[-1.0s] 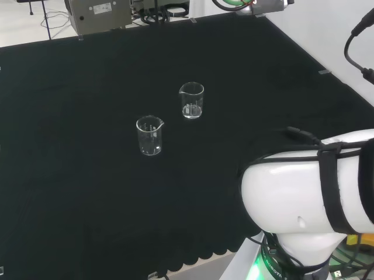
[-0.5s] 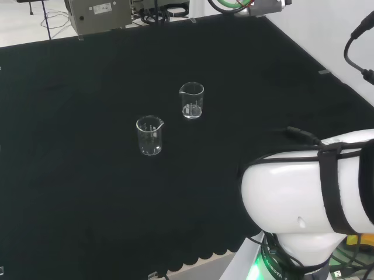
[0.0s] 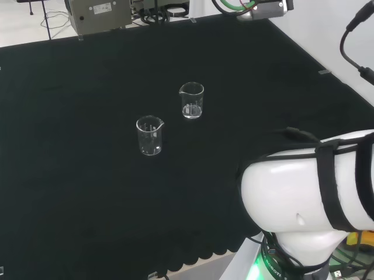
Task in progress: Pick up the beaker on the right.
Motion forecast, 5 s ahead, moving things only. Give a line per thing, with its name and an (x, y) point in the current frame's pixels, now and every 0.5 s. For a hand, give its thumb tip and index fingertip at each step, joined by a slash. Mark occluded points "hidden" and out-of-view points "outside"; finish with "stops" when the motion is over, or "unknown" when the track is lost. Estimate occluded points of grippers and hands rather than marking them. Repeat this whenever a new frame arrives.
black and white robot hand: outside outside (202, 18)/(211, 2) (203, 43)/(210, 15) (204, 56)/(211, 27) (205, 69)/(212, 40) (206, 78)/(212, 50) (206, 84)/(211, 55) (201, 91)/(205, 62) (198, 96)/(200, 67) (195, 98)/(195, 68)

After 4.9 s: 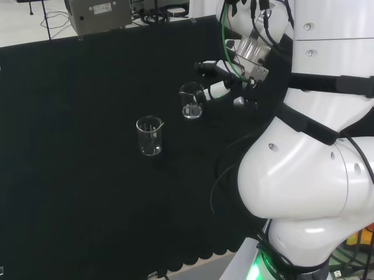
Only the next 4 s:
clear glass beaker with liquid: (192, 101) (192, 101) (192, 101) (192, 101) (192, 101) (192, 101) (192, 99) (194, 96) (196, 92)
black and white robot hand: (195, 98)/(196, 68) (194, 100)/(193, 71) (193, 103)/(189, 74) (191, 107)/(187, 79) (189, 108)/(186, 81) (187, 109)/(185, 83) (186, 107)/(184, 84) (187, 102)/(185, 82) (188, 97)/(186, 80)

